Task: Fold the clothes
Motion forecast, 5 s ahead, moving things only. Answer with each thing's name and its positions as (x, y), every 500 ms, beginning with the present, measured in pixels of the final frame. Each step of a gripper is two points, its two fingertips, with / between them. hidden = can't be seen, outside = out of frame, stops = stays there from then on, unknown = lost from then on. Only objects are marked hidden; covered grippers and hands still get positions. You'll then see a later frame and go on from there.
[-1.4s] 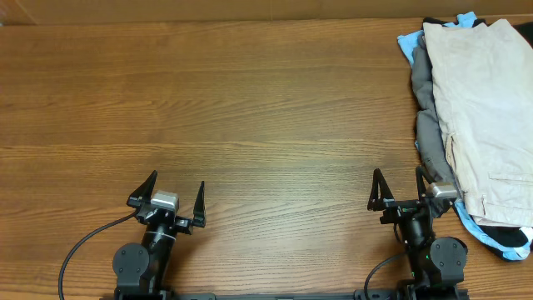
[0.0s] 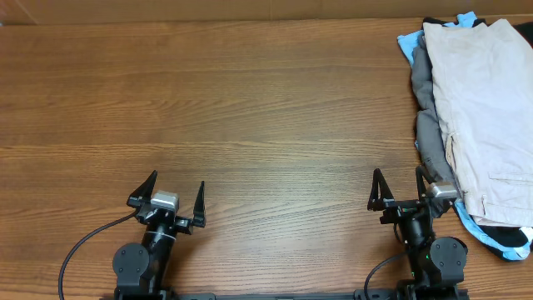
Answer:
robot's left gripper: (157, 172)/(202, 182) (157, 172)/(202, 182) (157, 172)/(202, 182) (157, 172)/(202, 182) (157, 172)/(202, 182) (155, 172)/(200, 181) (161, 172)/(205, 182) (164, 172)/(206, 181) (161, 129)/(206, 139) (173, 102)/(213, 111) (191, 114)/(225, 119)
robot's right gripper: (377, 170)/(417, 168) (377, 170)/(417, 168) (377, 170)/(417, 168) (377, 170)/(417, 168) (377, 170)/(417, 168) (378, 170)/(418, 168) (374, 171)/(414, 166) (378, 171)/(419, 167) (397, 157)/(445, 159) (381, 133)/(426, 138) (357, 138)/(395, 143)

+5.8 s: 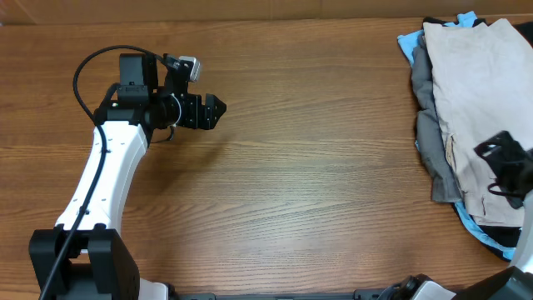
beige shorts: (491, 122) (491, 122) (491, 122) (491, 122) (491, 122) (489, 119) (447, 111) (356, 117) (313, 124) stops
robot's left gripper: (194, 102)/(224, 107) (191, 99)/(222, 104) (191, 96)/(221, 101) (192, 97)/(221, 100) (193, 97)/(218, 100) (193, 76)/(205, 77) (160, 35)/(178, 36) (124, 45)/(144, 43) (124, 48)/(146, 47) (197, 48)/(222, 55) (214, 58)/(237, 66)
robot's right gripper: (483, 146)/(507, 182) (481, 165)/(504, 197) (459, 163)/(490, 189) (454, 175)/(482, 198) (463, 185)/(471, 192) (479, 156)/(479, 156) (393, 98)/(393, 98) (237, 173)/(237, 173) (227, 174)/(248, 164) (324, 98)/(352, 102) (344, 98)/(372, 103)

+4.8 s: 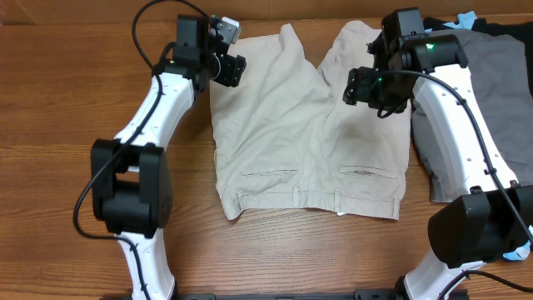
beige shorts: (311, 125) (311, 125) (311, 125) (310, 125) (261, 122) (248, 120) (247, 120) (247, 120) (247, 120) (256, 118) (280, 120)
robot's left gripper: (219, 54)/(242, 64) (214, 71)/(235, 78) (216, 79)/(225, 82) (209, 83)/(217, 85) (131, 103)/(147, 102) (120, 119)/(153, 113) (127, 56)/(170, 55) (141, 47)/(184, 52) (150, 43)/(192, 50) (151, 40)/(193, 47) (174, 47)/(212, 56)
robot's right gripper: (344, 99)/(372, 104) (344, 100)/(372, 104) (343, 99)/(372, 104) (342, 98)/(372, 103) (341, 96)/(371, 101) (332, 110)/(364, 118) (316, 126)/(350, 131) (312, 144)/(344, 146) (317, 169)/(345, 170) (338, 137)/(361, 145) (380, 97)/(401, 108)

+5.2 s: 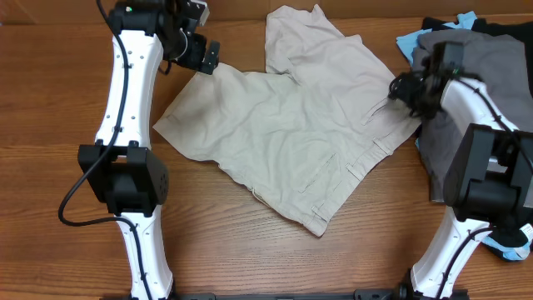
beige shorts: (293, 122) (293, 122) (293, 122) (289, 123) (257, 133) (232, 141) (230, 141) (229, 142) (238, 137) (280, 115) (286, 114)
robot's left gripper: (179, 53)/(216, 62) (187, 69)/(220, 78) (193, 114)/(219, 119) (176, 136)/(211, 139) (123, 182)/(159, 168) (119, 189)/(155, 174) (122, 99)/(160, 90) (122, 68)/(163, 63) (151, 64)/(192, 65) (171, 62)/(210, 66) (207, 53)/(239, 60)
robot's right gripper: (392, 91)/(415, 104) (362, 50)/(397, 62) (352, 60)/(388, 71) (353, 64)/(390, 75) (356, 64)/(394, 74) (356, 68)/(394, 79) (343, 97)/(373, 109) (340, 110)/(360, 119) (348, 106)/(349, 106) (386, 57)/(401, 66) (372, 55)/(405, 72)

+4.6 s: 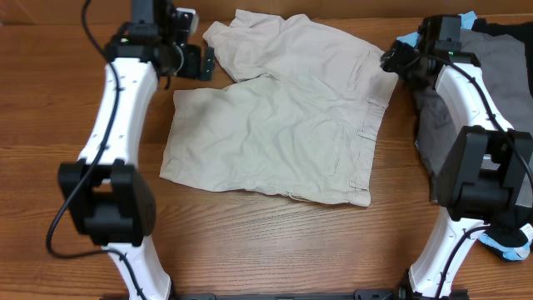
beige shorts: (286, 114) (286, 114) (283, 115) (266, 134) (259, 145) (257, 151) (257, 151) (257, 151) (256, 150) (257, 147) (257, 146)
robot's left gripper: (178, 57)/(216, 62) (215, 56)/(247, 64) (227, 76)/(235, 77) (193, 119)/(215, 118) (174, 130)/(201, 129) (150, 62)/(191, 61) (149, 69)/(184, 70) (161, 74)/(186, 74) (174, 77)/(174, 77) (172, 43)/(172, 43) (195, 41)/(195, 41)
robot's right gripper: (379, 59)/(406, 75) (365, 56)/(399, 71) (349, 65)/(384, 78) (350, 75)/(385, 88) (350, 79)/(386, 93) (348, 71)/(387, 78) (345, 74)/(385, 80) (346, 74)/(385, 80) (347, 57)/(383, 61) (329, 40)/(364, 40) (316, 53)/(345, 52)

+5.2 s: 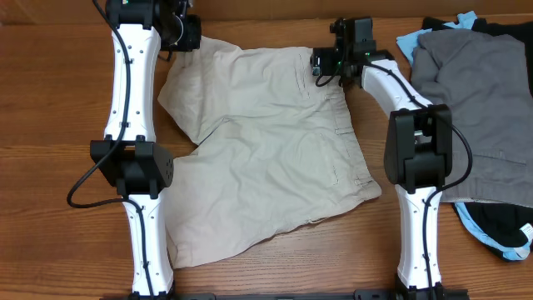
beige shorts: (257, 146) (258, 144) (275, 130) (288, 118) (319, 128) (317, 124) (318, 141) (318, 157) (318, 167) stops
robot's left gripper: (195, 41)/(195, 41) (194, 44)/(195, 44) (186, 40)/(186, 40) (176, 28)/(176, 28) (221, 56)/(221, 56) (206, 50)/(207, 50) (201, 87)/(202, 87) (228, 125)/(229, 125) (230, 154)/(230, 154) (229, 173)/(237, 174) (230, 143)/(253, 148)
robot's right gripper: (313, 59)/(341, 59) (325, 51)/(326, 51) (366, 39)/(366, 40) (391, 37)/(391, 37) (417, 50)/(417, 50) (424, 48)/(425, 48) (426, 79)/(427, 79) (415, 138)/(416, 139) (414, 165)/(414, 165) (397, 174)/(419, 185) (398, 137)/(425, 152)

